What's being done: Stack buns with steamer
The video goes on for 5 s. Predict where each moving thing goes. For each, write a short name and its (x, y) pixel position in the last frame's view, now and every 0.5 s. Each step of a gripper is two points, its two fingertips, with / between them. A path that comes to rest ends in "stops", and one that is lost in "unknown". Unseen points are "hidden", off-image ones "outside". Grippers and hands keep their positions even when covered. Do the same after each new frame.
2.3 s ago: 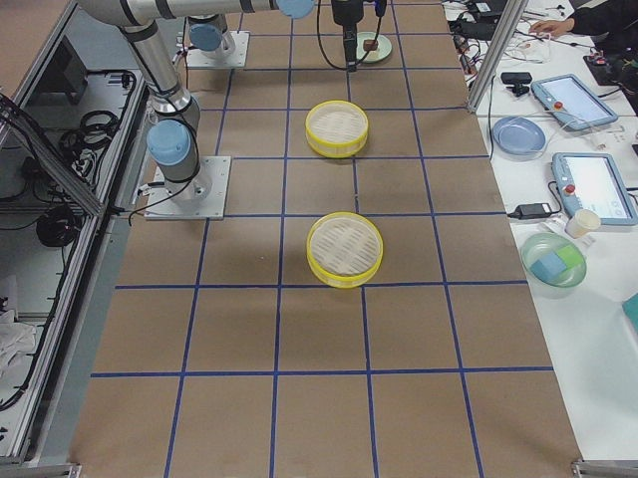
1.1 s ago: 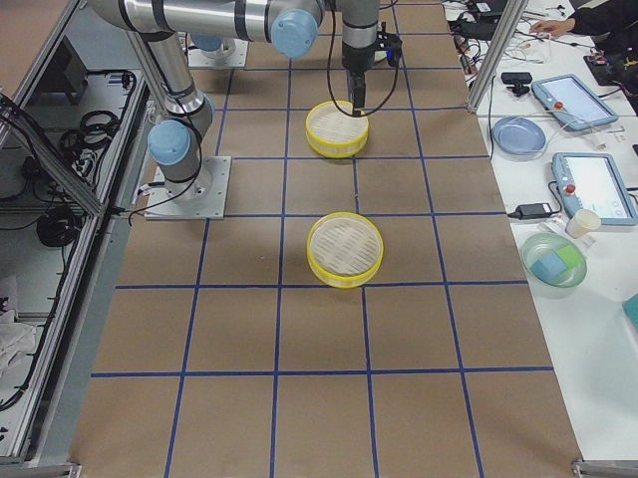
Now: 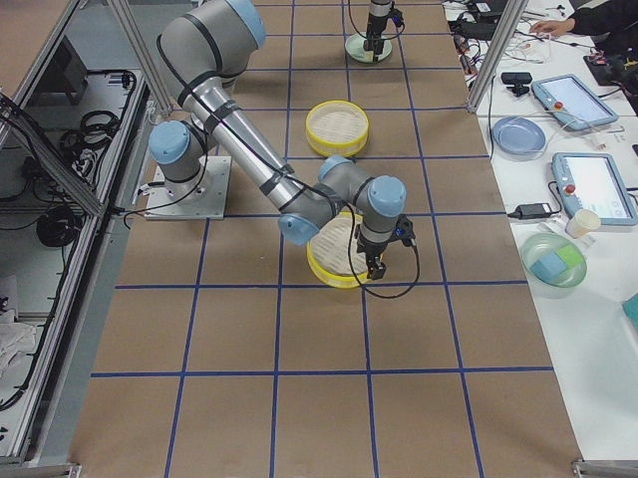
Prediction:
yellow steamer tier: (344, 249) (346, 245) (347, 241) (350, 223) (355, 192) (354, 170) (349, 151) (343, 130) (339, 114) stops
robot's left gripper: (370, 53)/(375, 63) (372, 59)/(374, 62) (375, 53)/(376, 55) (364, 65)/(365, 66) (342, 98)/(342, 99) (335, 106)/(337, 114) (342, 87)/(347, 100) (361, 37)/(364, 50) (369, 15)/(373, 27) (376, 26)/(380, 37) (366, 42)/(369, 54)
robot's right gripper: (360, 252)/(370, 277) (363, 273)/(370, 290) (363, 277)/(364, 280) (362, 255)/(363, 257) (365, 217)/(366, 219) (365, 196)/(366, 198) (357, 179)/(358, 181) (350, 154)/(350, 156) (341, 132)/(341, 134) stops

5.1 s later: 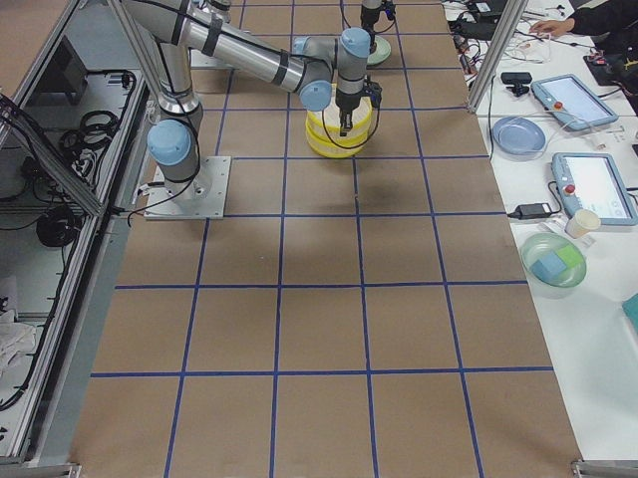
brown bun: hidden hidden (374, 32) (369, 25) hidden hidden (338, 92) (337, 94) (335, 97) stops
robot's left gripper: (364, 43)/(368, 55) (366, 48)/(368, 55) (370, 45)/(371, 46) (368, 26)/(368, 27) (356, 25)/(356, 26) (344, 49)/(344, 50) (336, 85)/(337, 86) (334, 92)/(339, 98) (339, 70)/(346, 82) (350, 6)/(352, 20) outside
robot's right gripper: (342, 134)/(343, 136) (342, 136)/(343, 137) (341, 137)/(341, 138) (341, 137)/(342, 140) (349, 112)/(352, 128) (353, 68)/(356, 88) (350, 37)/(352, 57) stops

